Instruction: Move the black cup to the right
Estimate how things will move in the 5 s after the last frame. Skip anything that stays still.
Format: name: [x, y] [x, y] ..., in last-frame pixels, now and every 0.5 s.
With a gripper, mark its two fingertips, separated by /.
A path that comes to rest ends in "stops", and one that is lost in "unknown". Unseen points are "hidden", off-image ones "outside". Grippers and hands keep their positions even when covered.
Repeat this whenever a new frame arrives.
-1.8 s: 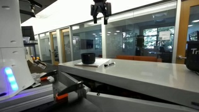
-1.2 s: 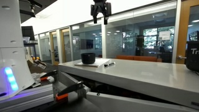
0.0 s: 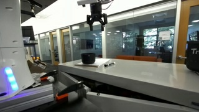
black cup: [88, 58] [88, 58] [88, 58] [88, 58] [88, 58] [88, 58] [88, 58] [86, 58] [86, 55] [96, 51] [108, 49]
gripper: [103, 31]/[92, 31] [103, 42]/[92, 42] [105, 45]/[95, 45] [107, 45]/[97, 46] [102, 49]/[92, 49] [97, 55]/[87, 55] [95, 60]/[87, 60] [92, 62]/[89, 61] [93, 57]/[93, 57] [103, 52]/[103, 52] [117, 51]/[116, 51]

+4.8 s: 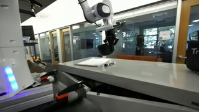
black cup: [105, 50] [113, 48] [120, 47] [124, 48] [123, 52] [118, 56] [115, 59] [119, 60] [118, 63] stops
gripper: [112, 51]/[112, 51] [120, 51]/[120, 51] [127, 49]/[127, 49] [133, 50]/[132, 50] [131, 56]/[131, 56] [123, 62]/[123, 62] [122, 62]/[122, 62] [127, 64]/[126, 64] [126, 69]/[123, 68] [128, 68]/[119, 65] [131, 51]/[121, 50]

